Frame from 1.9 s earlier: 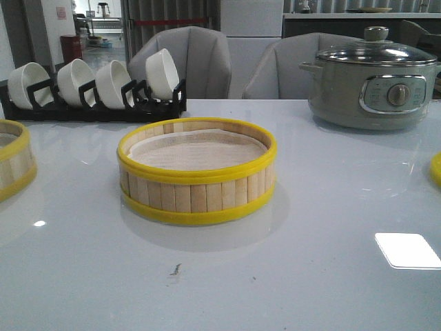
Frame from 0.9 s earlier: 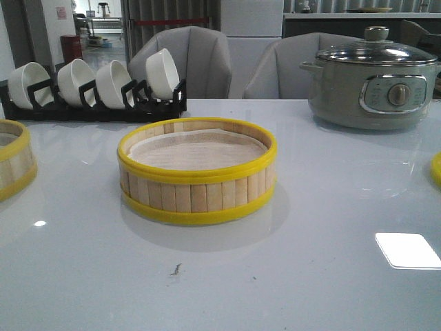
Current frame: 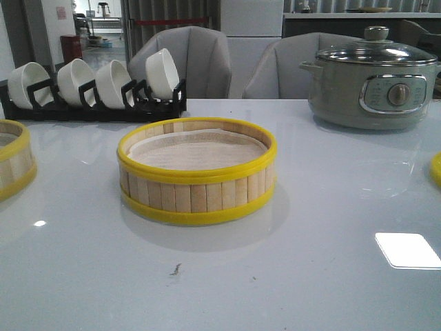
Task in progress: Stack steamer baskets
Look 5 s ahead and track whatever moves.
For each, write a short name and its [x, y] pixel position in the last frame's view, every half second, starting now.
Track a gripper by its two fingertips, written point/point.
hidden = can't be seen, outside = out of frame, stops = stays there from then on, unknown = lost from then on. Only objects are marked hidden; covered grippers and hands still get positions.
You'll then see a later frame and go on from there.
bamboo steamer basket with yellow rims: [12, 160] [12, 160] [12, 160] [34, 133] [69, 86] [160, 108] [187, 124] [191, 125] [193, 129] stops
left gripper: outside [21, 131]/[1, 127] [36, 162]/[14, 155] [78, 141]/[59, 135] [141, 84]/[125, 80] [240, 111]/[224, 106] [268, 131]/[253, 125] [274, 131]/[258, 126] [276, 142]/[261, 135] [283, 128]/[261, 123] [288, 97]/[262, 92]

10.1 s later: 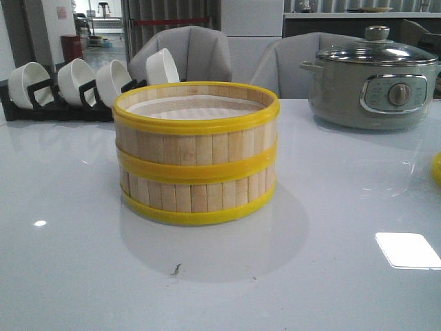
woven steamer lid with yellow rim: [436, 170] [436, 170] [436, 170] [436, 170] [436, 170] [436, 170] [436, 170] [429, 142] [342, 65] [219, 65] [196, 92]
right gripper: outside outside outside outside outside outside outside outside [314, 16]/[334, 17] [214, 37]/[234, 36] [189, 67]/[207, 64]

